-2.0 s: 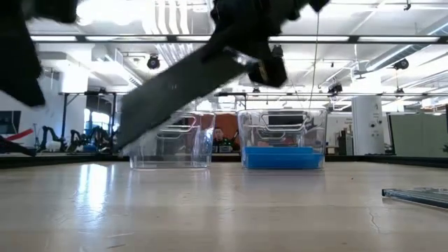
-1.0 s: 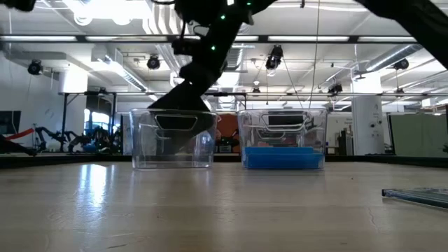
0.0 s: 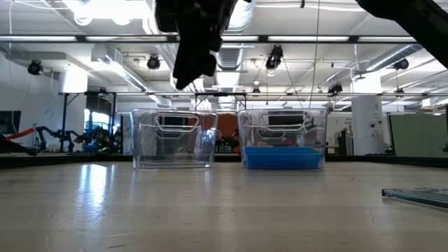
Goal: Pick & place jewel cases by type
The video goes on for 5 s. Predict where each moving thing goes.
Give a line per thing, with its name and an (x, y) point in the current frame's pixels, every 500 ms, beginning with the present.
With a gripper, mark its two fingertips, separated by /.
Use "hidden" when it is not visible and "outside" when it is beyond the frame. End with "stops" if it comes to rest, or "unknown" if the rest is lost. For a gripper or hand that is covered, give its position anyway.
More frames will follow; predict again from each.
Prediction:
slim jewel case with black back: hidden hidden hidden (45, 183) (50, 184) (62, 185) (74, 186) (85, 186) (77, 186) (74, 185) (74, 182)
robot's left gripper: outside outside (86, 145)/(99, 134) outside outside outside (1, 200)/(14, 175) outside (5, 130)/(14, 104) (49, 150)/(61, 143) (40, 175)/(53, 163)
robot's right gripper: (177, 76)/(179, 86) (183, 91)/(187, 98) (176, 20)/(184, 33) (220, 77)/(226, 87) (211, 114)/(224, 131) (190, 157)/(206, 173) (190, 162)/(206, 179) (143, 82)/(154, 106) (211, 154)/(222, 166) (187, 131)/(201, 153) (156, 157)/(175, 183)

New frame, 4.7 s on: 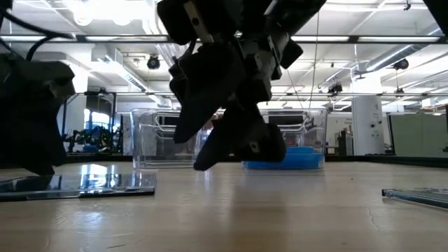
slim jewel case with black back: (74, 185) (75, 179) (83, 176) (113, 186) (101, 179) (71, 147) (57, 131) (85, 156) (113, 181) (104, 171) (85, 152)
robot's left gripper: (46, 171)/(60, 161) (15, 176)/(29, 162) outside outside outside outside outside outside outside outside outside
robot's right gripper: (181, 138)/(197, 162) (141, 163)/(162, 189) (162, 155)/(178, 169) (178, 167)/(193, 178) (159, 163)/(175, 179) (119, 78)/(133, 101) (105, 42)/(120, 71) (77, 7)/(91, 45) (93, 55)/(118, 89) (158, 169)/(186, 185) (113, 114)/(139, 144)

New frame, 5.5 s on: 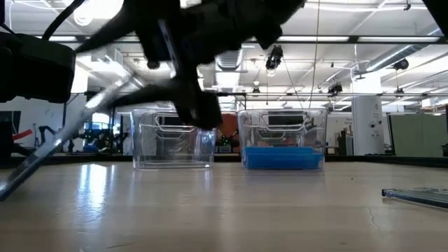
slim jewel case with black back: (66, 133) (64, 131) (65, 142) (130, 92) (174, 103) (169, 143) (176, 161) stops
slim jewel case with black back: (434, 197) (434, 197) (434, 197) (434, 197) (434, 197) (434, 197) (434, 197) (434, 197) (436, 198) (429, 199) (389, 201)
robot's left gripper: outside outside outside outside outside outside/(8, 63) (19, 75)/(36, 53) (28, 107)/(37, 76) outside outside outside
robot's right gripper: (78, 44)/(104, 94) (75, 62)/(99, 101) (109, 111)/(110, 112) (136, 66)/(137, 67) (182, 93)/(183, 94) (175, 108)/(186, 117) (250, 85)/(250, 91) (408, 137)/(366, 143) (429, 156)/(371, 155) (425, 199)/(369, 186) (242, 176)/(221, 156)

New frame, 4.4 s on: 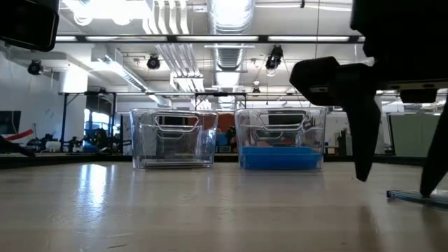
slim jewel case with black back: (439, 199) (391, 201) (382, 201) (379, 202) (356, 205) (295, 206) (294, 207) (287, 207) (281, 209) (286, 209) (291, 209)
robot's left gripper: outside outside outside outside outside outside/(7, 77) (86, 101)/(88, 60) (65, 200)/(72, 147) (109, 209)/(133, 167) (152, 202)/(179, 168) (135, 210)/(163, 176)
robot's right gripper: (420, 193)/(365, 180) (276, 159)/(247, 141) (222, 86)/(217, 79) (406, 149)/(360, 149) (311, 196)/(282, 180) (211, 134)/(207, 130) (440, 165)/(408, 171) (424, 171)/(391, 183) (366, 168)/(361, 181) (319, 164)/(330, 182) (332, 153)/(342, 166)

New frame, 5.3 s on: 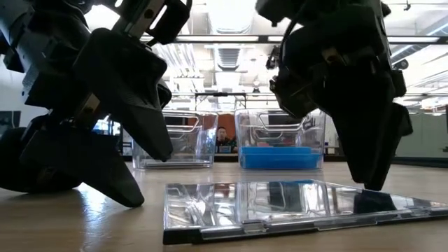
slim jewel case with black back: (294, 209) (245, 199) (196, 189) (183, 154) (171, 119) (168, 116) (168, 120) (168, 125) (172, 146) (175, 158) (175, 158)
robot's left gripper: (144, 209)/(171, 177) (149, 208)/(174, 178) outside/(79, 243) outside/(67, 245) (84, 229)/(104, 202) (114, 144)/(130, 123) (118, 10)/outside (121, 6)/outside (123, 6)/outside (133, 15)/outside (176, 30)/(176, 10)
robot's right gripper: (371, 187)/(380, 194) (343, 189)/(359, 206) (267, 130)/(282, 153) (202, 46)/(216, 80) (182, 47)/(200, 77) (205, 72)/(205, 72) (199, 60)/(199, 60) (180, 101)/(181, 103) (204, 120)/(211, 125) (207, 29)/(208, 41) (262, 20)/(263, 29)

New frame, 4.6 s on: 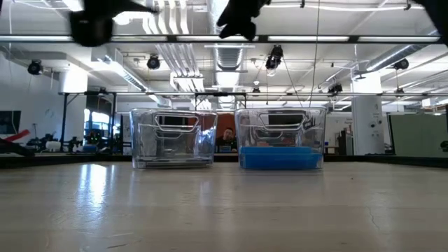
robot's left gripper: (152, 6)/outside (170, 35)/(170, 16) (134, 0)/outside (112, 13)/outside (102, 25)/(89, 7) (102, 31)/(89, 13) (102, 32)/(92, 16) (104, 37)/(94, 21) (105, 40)/(95, 24) (105, 55)/(97, 40) (103, 59)/(91, 50)
robot's right gripper: (216, 25)/(217, 35) (276, 28)/(280, 34) (319, 8)/(318, 19) (340, 19)/(337, 30) (337, 45)/(333, 57) (342, 94)/(340, 103) (346, 62)/(342, 72) (353, 56)/(347, 68) stops

